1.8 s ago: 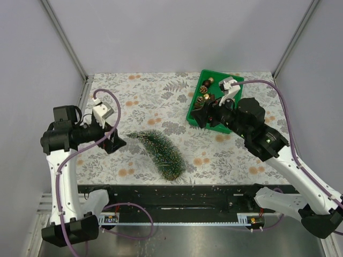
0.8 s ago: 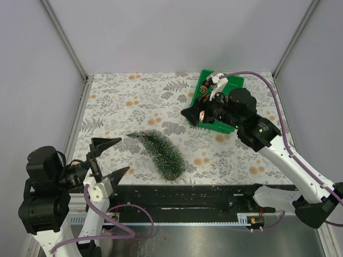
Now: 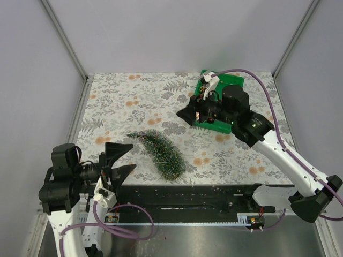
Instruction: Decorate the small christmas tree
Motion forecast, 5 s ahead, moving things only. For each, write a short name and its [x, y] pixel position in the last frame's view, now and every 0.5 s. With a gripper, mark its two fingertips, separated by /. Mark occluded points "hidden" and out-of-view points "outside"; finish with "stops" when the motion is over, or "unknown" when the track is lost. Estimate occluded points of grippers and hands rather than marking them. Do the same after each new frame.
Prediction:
small green Christmas tree: [162, 153] [162, 153] [162, 153] [162, 152] [162, 152] [162, 153] [162, 152] [162, 150] [168, 144] [178, 134] [178, 134]
robot's left gripper: [134, 147]/[137, 165] [134, 147]/[137, 164] [110, 105]/[127, 130] [127, 132]/[134, 159] [128, 132]/[135, 155] [126, 127]/[133, 152] [122, 114]/[131, 135] [128, 114]/[136, 137] [136, 113]/[142, 135] [149, 122]/[150, 144] [160, 125]/[160, 146]
robot's right gripper: [177, 113]/[187, 106] [175, 113]/[184, 106] [174, 113]/[184, 104] [175, 113]/[185, 104] [173, 113]/[182, 105] [164, 125]/[169, 111] [153, 141]/[156, 125] [152, 136]/[152, 136] [166, 125]/[166, 125] [174, 120]/[174, 120] [177, 120]/[177, 120]

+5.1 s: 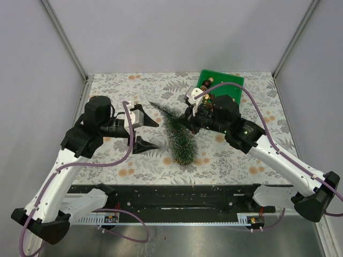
small green Christmas tree: [178, 134] [179, 134] [181, 133] [179, 136] [174, 147] [174, 145] [175, 141] [174, 139] stops
robot's left gripper: [159, 126]/[160, 146] [160, 130]/[160, 131] [153, 136]/[153, 137] [154, 123]/[154, 123] [158, 118]/[158, 118] [175, 104]/[175, 104] [184, 100]/[187, 104] [174, 86]/[184, 100] [153, 76]/[169, 93] [120, 61]/[141, 72] [119, 99]/[136, 105]
robot's right gripper: [177, 120]/[177, 120] [178, 120]/[178, 120] [180, 119]/[180, 119] [178, 124]/[178, 124] [176, 133]/[176, 133] [169, 135]/[169, 135] [173, 122]/[173, 122] [176, 124]/[181, 117] [177, 126]/[187, 114] [207, 80]/[222, 77] [217, 92]/[228, 95]

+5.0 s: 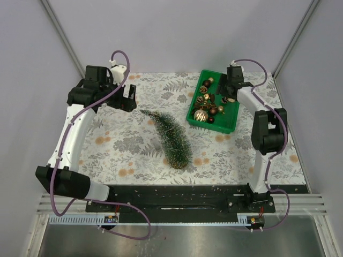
robot's left gripper: [119, 99]/[136, 105] [123, 107]/[140, 112] [125, 108]/[141, 114] [124, 109]/[140, 115] [124, 111]/[140, 118] [125, 112]/[140, 119] [125, 113]/[140, 119] [125, 113]/[140, 120] [125, 114]/[140, 121] stops
robot's right gripper: [217, 93]/[228, 95] [221, 96]/[230, 98] [224, 99]/[232, 101] [223, 102]/[234, 105] [225, 103]/[234, 105] [228, 100]/[231, 101] [225, 98]/[235, 100] [225, 92]/[233, 94] [227, 94]/[232, 95] stops

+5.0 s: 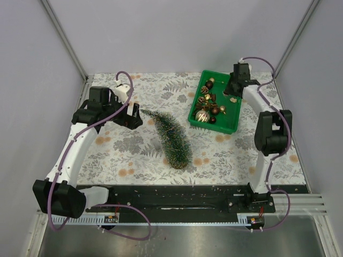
frosted pine cone ornament: [226, 94] [193, 72] [160, 84] [142, 97] [135, 102] [133, 102] [132, 103] [132, 103] [134, 103] [138, 103] [131, 114]
robot's left gripper: [128, 115]/[142, 122] [134, 114]/[147, 120] [135, 113]/[149, 119] [135, 115]/[148, 119] [134, 116]/[147, 119] [133, 116]/[147, 119] [132, 115]/[145, 118] stops
robot's right gripper: [227, 91]/[229, 92] [196, 71]/[199, 72] [165, 82]/[167, 82] [143, 97]/[145, 96] [138, 101]/[139, 100] [137, 100]/[138, 99] [136, 100]/[137, 99] [136, 101]/[138, 100] [138, 102]/[139, 101] [142, 103]/[143, 102] [147, 102]/[147, 102]

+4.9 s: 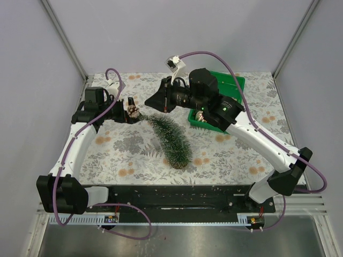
frosted pine cone ornament: [133, 111] [112, 139] hidden [65, 143] [65, 143] [65, 143] hidden hidden hidden hidden hidden
small gold bauble: hidden hidden [222, 108] [222, 108] [222, 108] [222, 109] [222, 109] [220, 93] [194, 84] [162, 90] [144, 94]
robot's right gripper: [146, 102]/[146, 102] [149, 100]/[149, 100] [177, 79]/[182, 78] [215, 85]/[225, 89] [220, 102]/[230, 105] [219, 108]/[228, 112] [219, 109]/[227, 112] [217, 103]/[224, 106] [182, 73]/[188, 73] [151, 89]/[156, 87] [135, 101]/[140, 97]

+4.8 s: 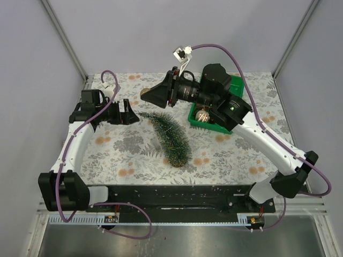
small gold bauble: [145, 93] [141, 96] [137, 99] [133, 101] [135, 99] [129, 101] [127, 101] [131, 103] [134, 103] [132, 104] [129, 106]
robot's right gripper: [141, 96]/[146, 93] [128, 106]/[132, 101] [127, 103]/[133, 99] [129, 104]/[135, 100] [131, 103]/[136, 98] [125, 106]/[131, 100] [122, 106]/[129, 100] [127, 108]/[133, 101] [129, 107]/[136, 100] [129, 107]/[135, 100] [124, 111]/[130, 104]

